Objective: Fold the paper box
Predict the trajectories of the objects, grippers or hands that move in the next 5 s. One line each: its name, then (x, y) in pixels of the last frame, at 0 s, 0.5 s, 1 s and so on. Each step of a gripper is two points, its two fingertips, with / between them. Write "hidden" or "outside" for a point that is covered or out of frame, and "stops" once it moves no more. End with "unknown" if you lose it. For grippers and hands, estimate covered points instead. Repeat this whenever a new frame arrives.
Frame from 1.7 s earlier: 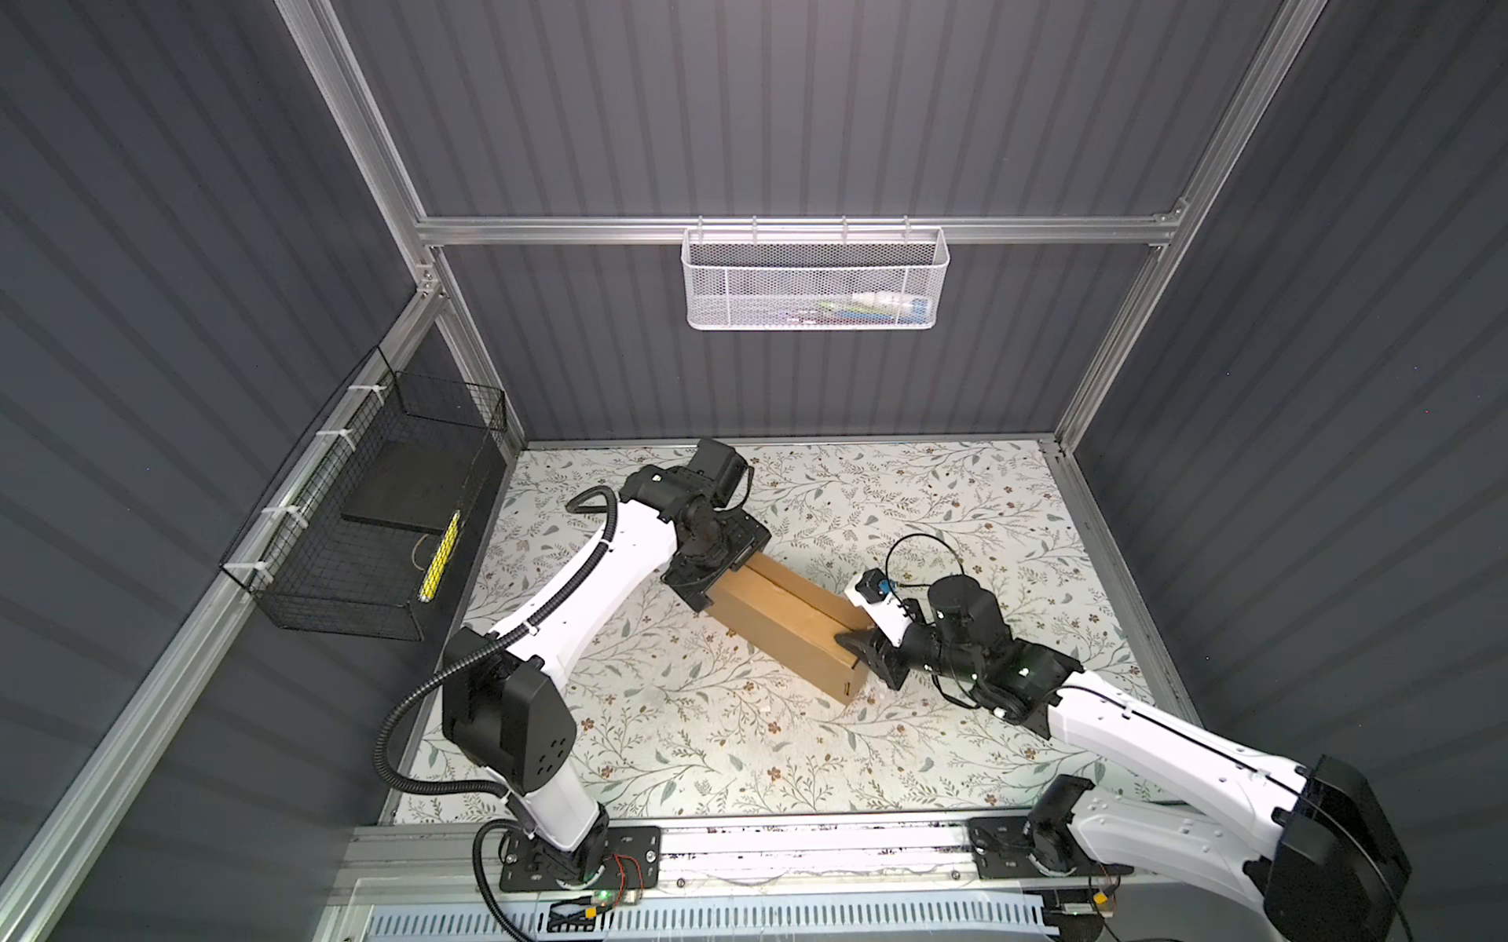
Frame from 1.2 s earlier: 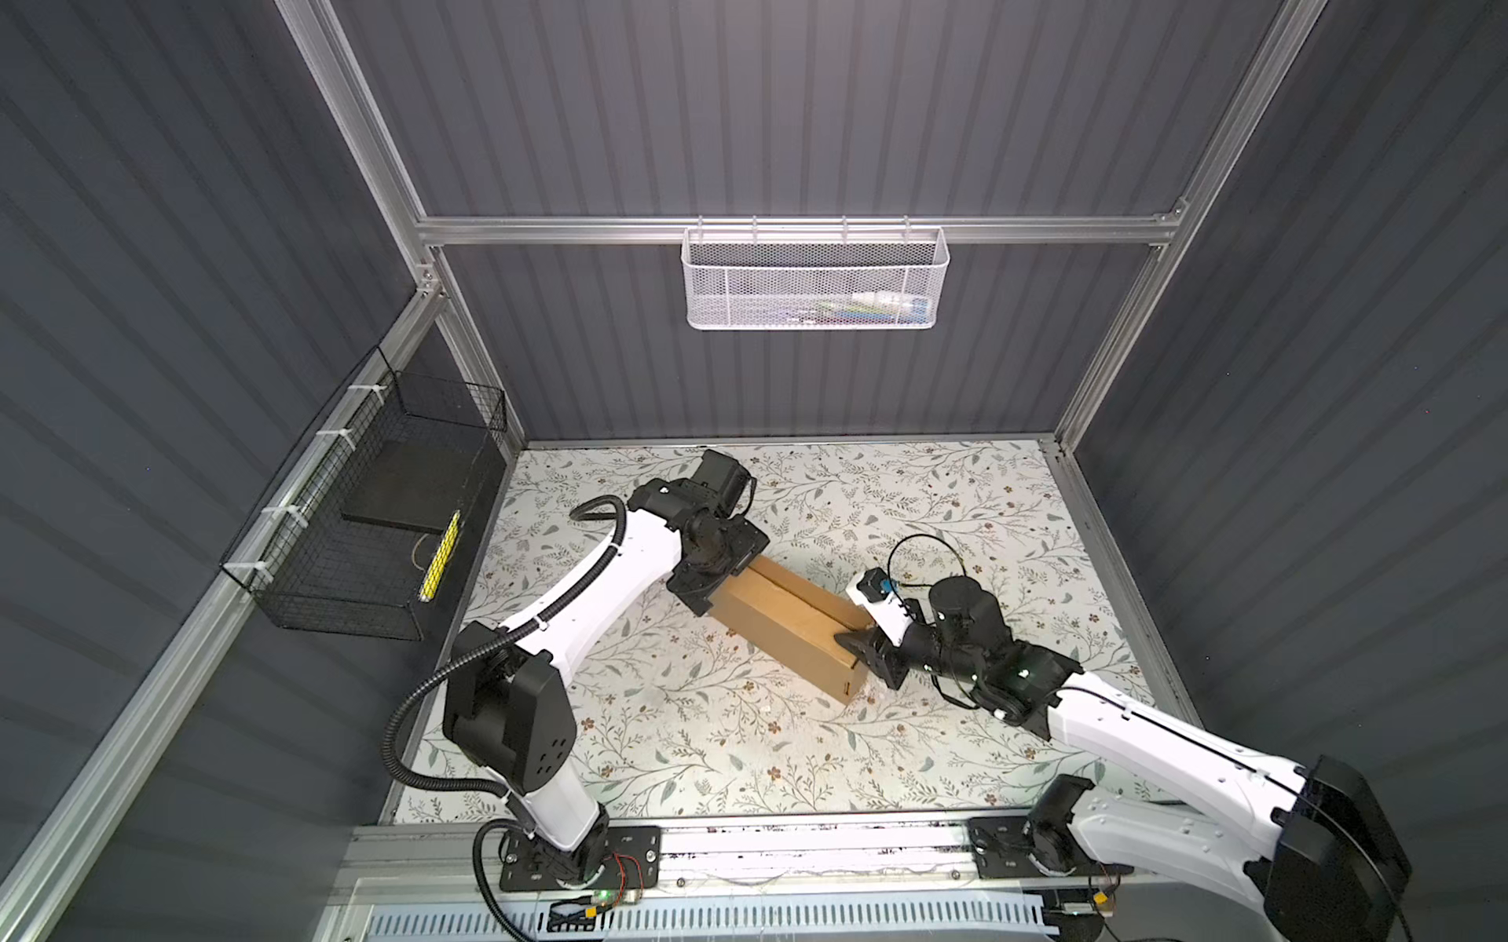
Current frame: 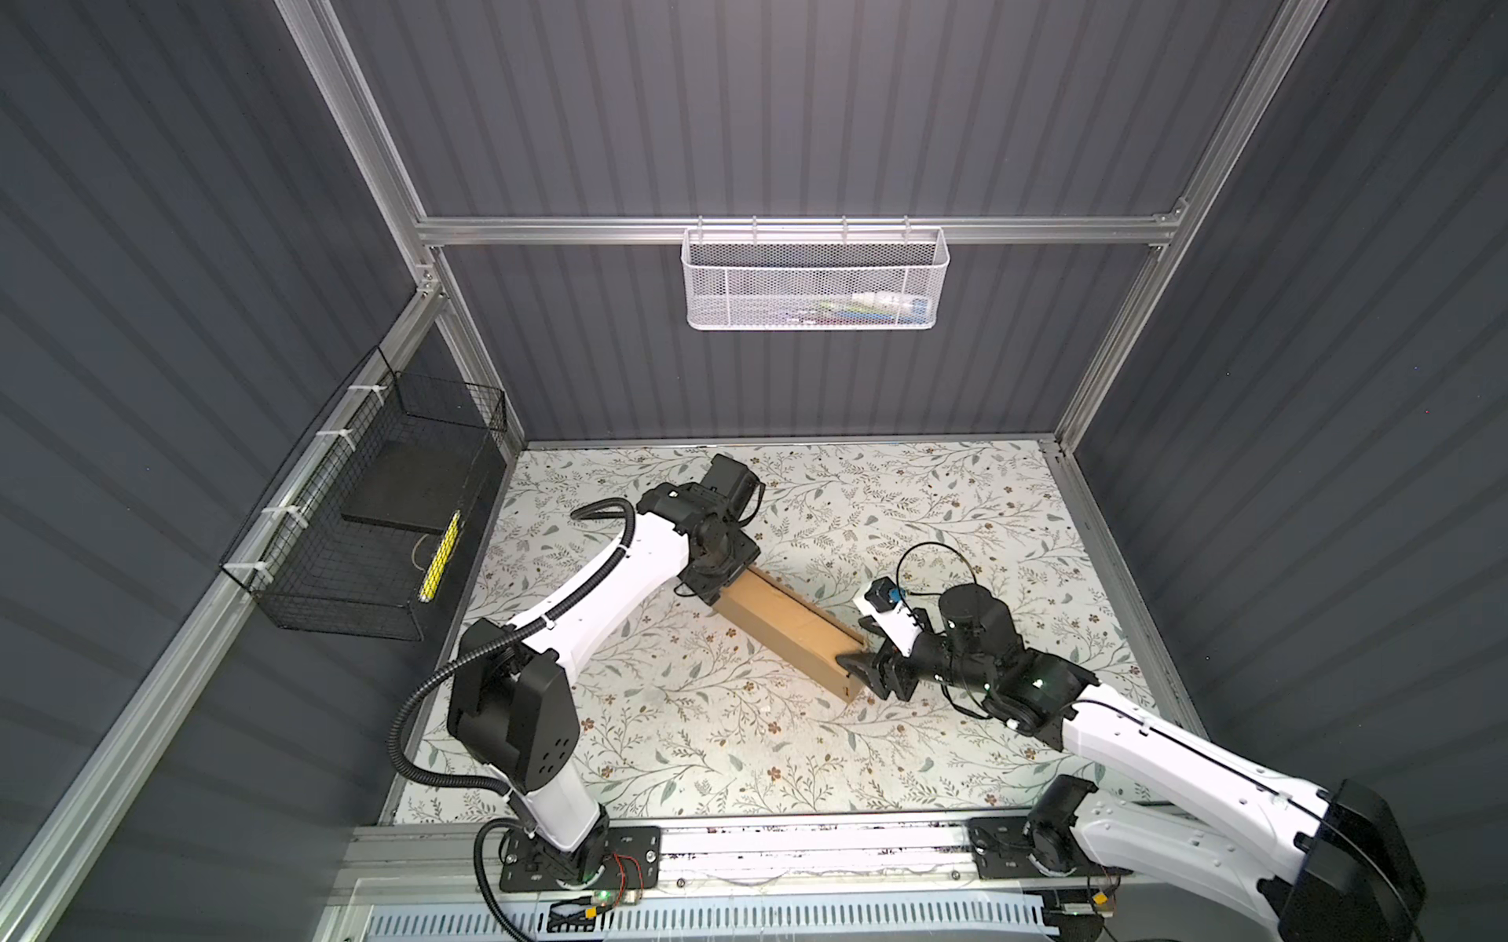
brown cardboard box: (792, 633) (792, 629) (792, 625) (792, 621) (792, 616) (794, 611) (793, 606) (785, 602) (766, 618) (765, 624) (764, 631)
robot's left gripper: (717, 590)/(742, 562) (719, 585)/(743, 560) (723, 580)/(746, 556) (723, 577)/(746, 554) (726, 573)/(747, 551) (725, 574)/(753, 546) (711, 562)/(753, 529) (661, 483)/(714, 459) (633, 480)/(686, 475) (656, 563)/(692, 564) (653, 570)/(686, 574)
robot's right gripper: (838, 659)/(859, 624) (838, 667)/(860, 627) (828, 678)/(853, 634) (822, 666)/(848, 628) (818, 658)/(845, 619) (825, 647)/(845, 619) (830, 645)/(849, 618) (834, 642)/(851, 617) (821, 659)/(831, 632) stops

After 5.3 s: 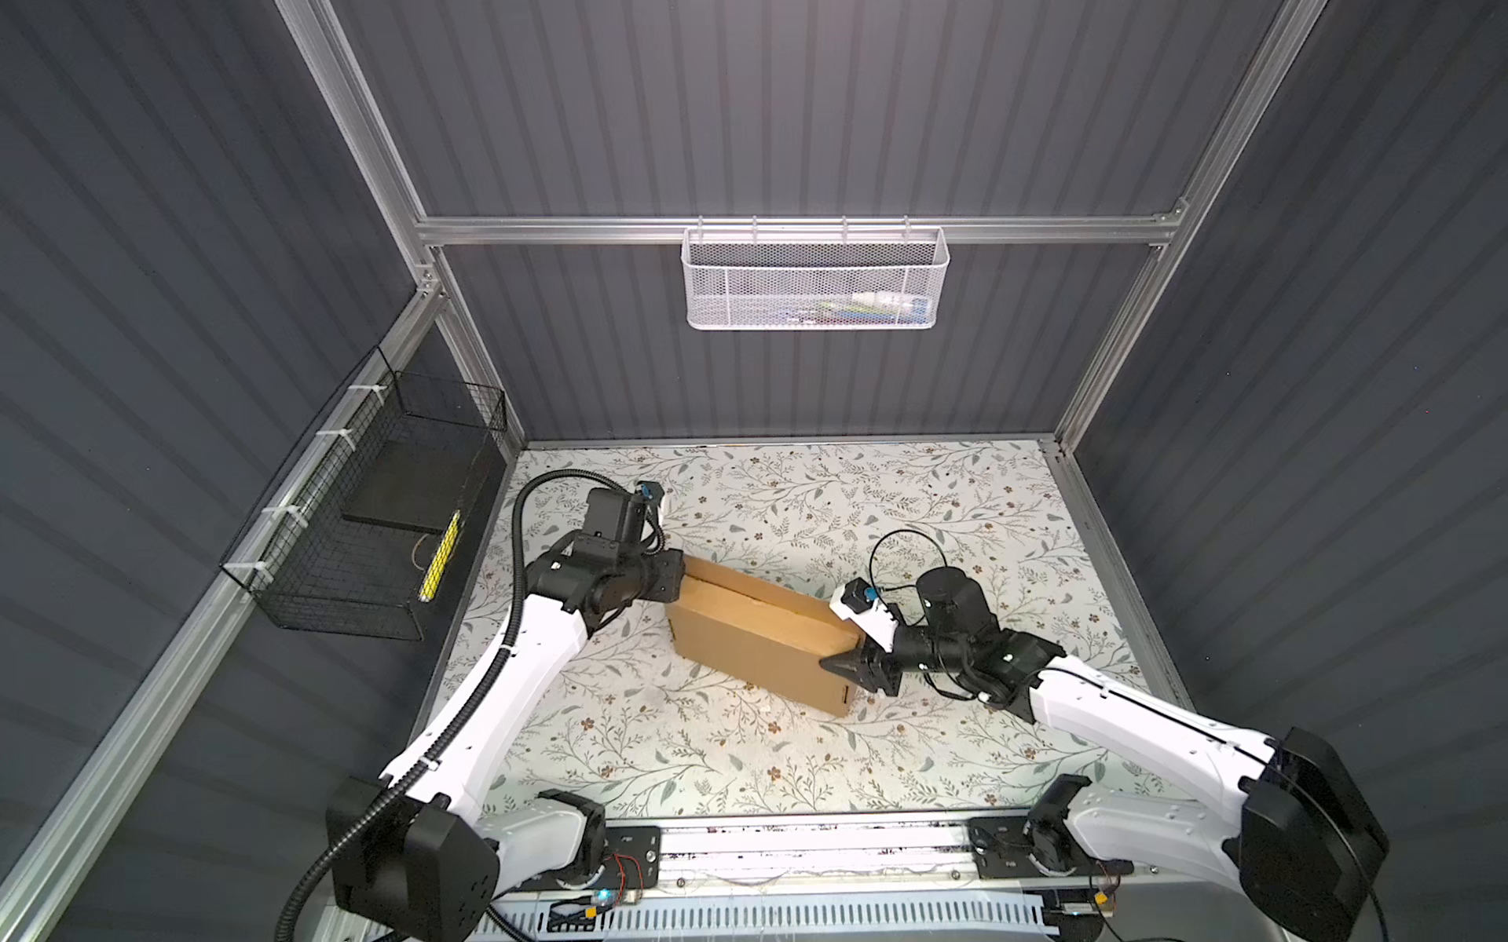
robot's right gripper: (822, 663)/(831, 636) (822, 662)/(831, 635) (822, 662)/(831, 635) (821, 660)/(831, 633) (821, 659)/(831, 633) (821, 659)/(831, 633) (821, 658)/(831, 632) (822, 657)/(835, 623) (836, 653)/(851, 613) (870, 603)/(890, 583) (864, 631)/(883, 623)

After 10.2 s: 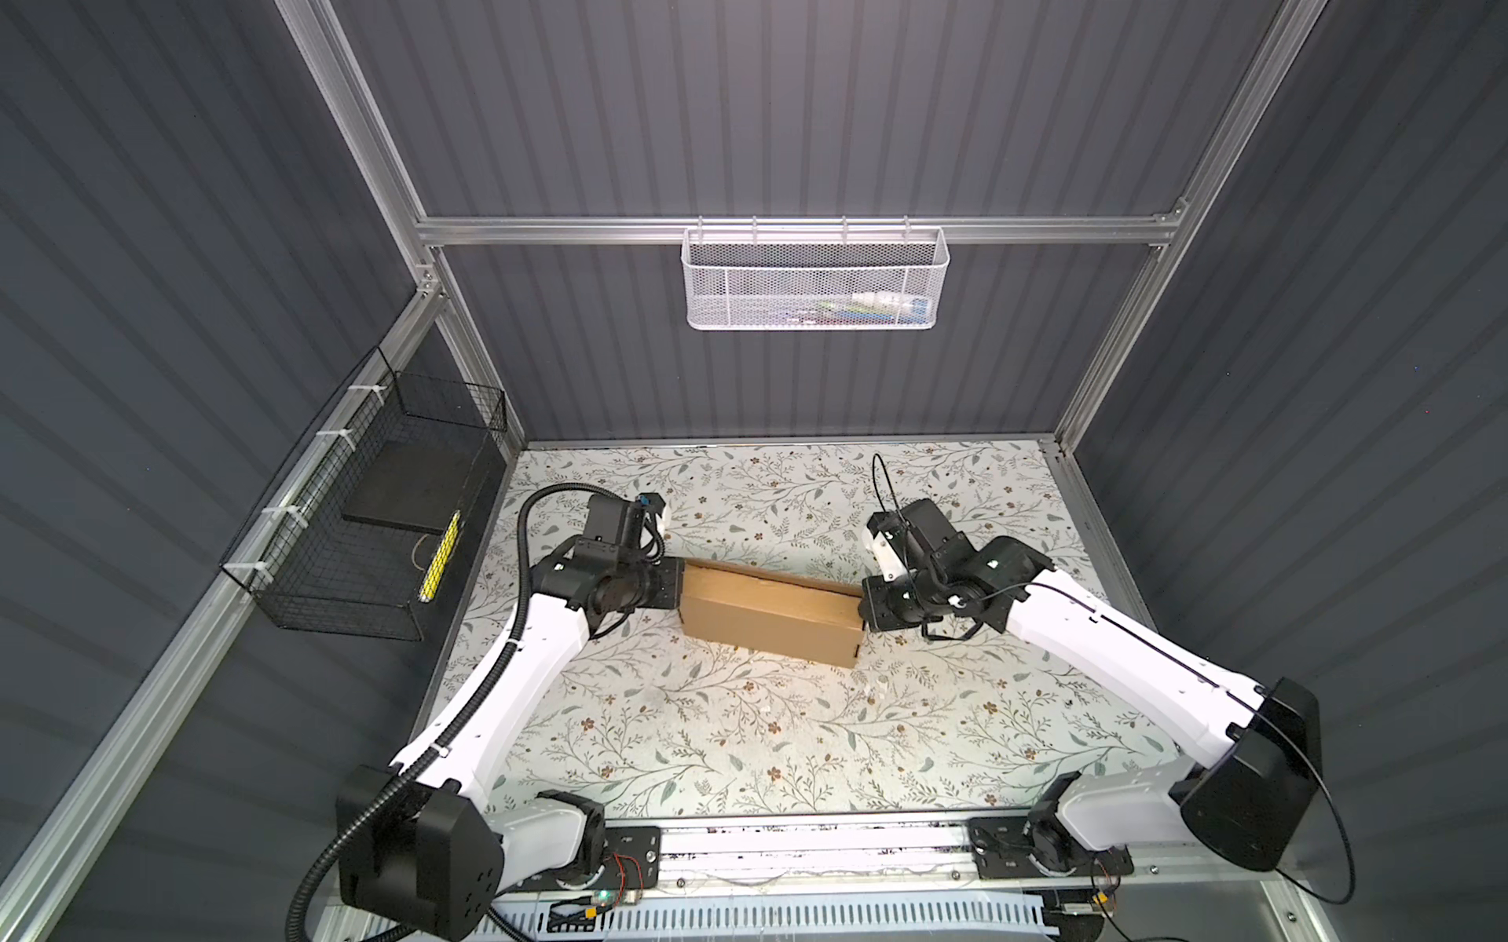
robot's left gripper: (677, 581)/(677, 581) (678, 580)/(679, 580) (679, 580)/(679, 580) (680, 578)/(680, 578) (681, 578)/(682, 578) (683, 577)/(684, 577) (683, 577)/(684, 577) (684, 575)/(685, 576) (675, 574)/(694, 575) (660, 584)/(690, 585) (655, 530)/(693, 526)
robot's right gripper: (858, 612)/(866, 612) (863, 605)/(894, 592) (855, 609)/(887, 569) (840, 615)/(865, 565) (834, 618)/(856, 566) (823, 624)/(843, 572) (824, 621)/(842, 576) (826, 612)/(841, 577) (823, 609)/(837, 577) stops

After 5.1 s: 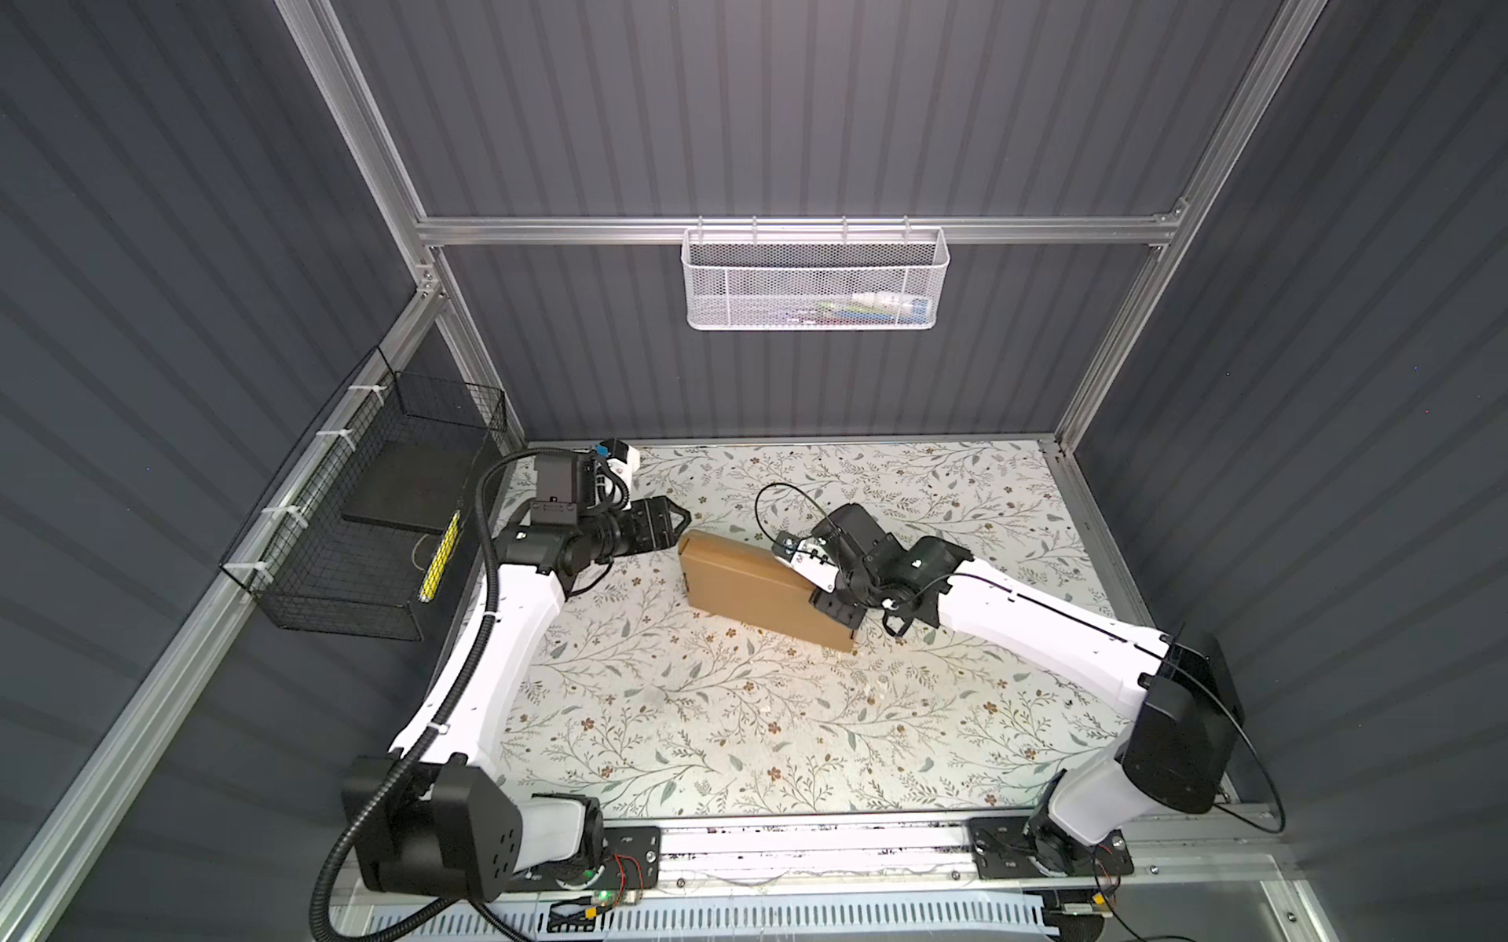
robot's left gripper: (653, 524)/(688, 517) (663, 520)/(690, 508) (671, 535)/(695, 523) stops
robot's right gripper: (818, 598)/(833, 570) (817, 597)/(831, 569) (817, 597)/(831, 569) (817, 597)/(830, 569) (816, 597)/(832, 567) (818, 601)/(840, 564) (835, 575)/(863, 551) (857, 584)/(887, 587) (857, 578)/(877, 590) (852, 584)/(869, 597) (850, 590)/(861, 600)

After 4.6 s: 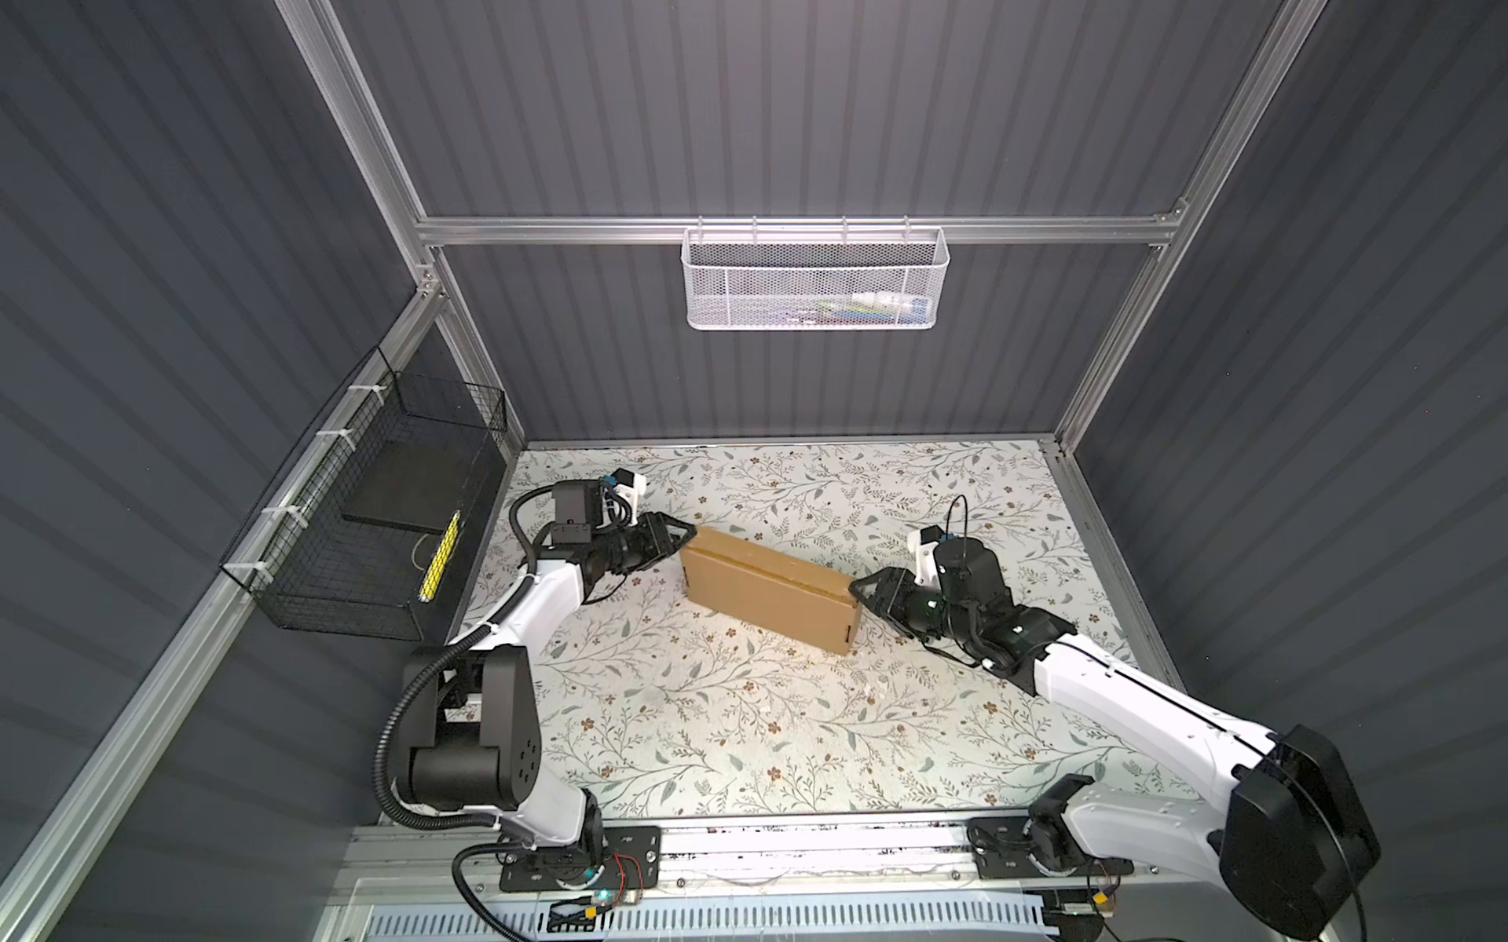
robot's left gripper: (680, 539)/(693, 530) (680, 541)/(694, 532) (680, 544)/(695, 533) (679, 539)/(695, 528) (667, 534)/(682, 523) (671, 534)/(684, 525) (662, 536)/(674, 528) (668, 553)/(679, 546) (665, 571)/(677, 565) (664, 579)/(676, 573) (666, 587)/(677, 582)

